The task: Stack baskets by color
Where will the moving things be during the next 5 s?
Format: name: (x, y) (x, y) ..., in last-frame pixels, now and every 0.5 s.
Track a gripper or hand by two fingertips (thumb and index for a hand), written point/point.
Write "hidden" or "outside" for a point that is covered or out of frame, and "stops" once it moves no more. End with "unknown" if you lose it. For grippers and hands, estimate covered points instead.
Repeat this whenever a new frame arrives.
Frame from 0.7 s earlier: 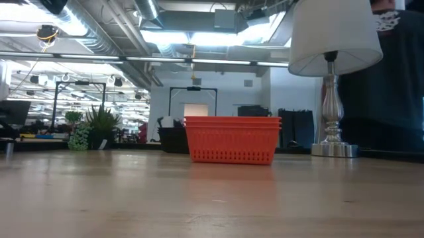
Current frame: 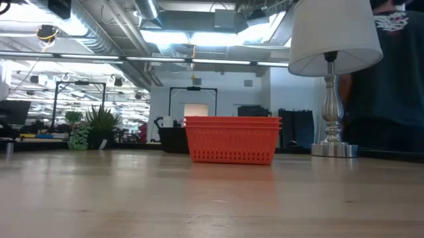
left gripper: outside outside (89, 1)/(87, 0) (95, 24)/(94, 21) (103, 48)/(101, 45) (106, 54)/(105, 51) stops
right gripper: outside outside outside (340, 33)/(342, 28) (335, 58)/(337, 54) stops
hand on the left: outside outside (367, 138)/(366, 146) (353, 137)/(350, 143) (294, 138)/(290, 143) outside outside (138, 95)/(136, 98) (79, 96)/(74, 101) (19, 98)/(12, 104) outside

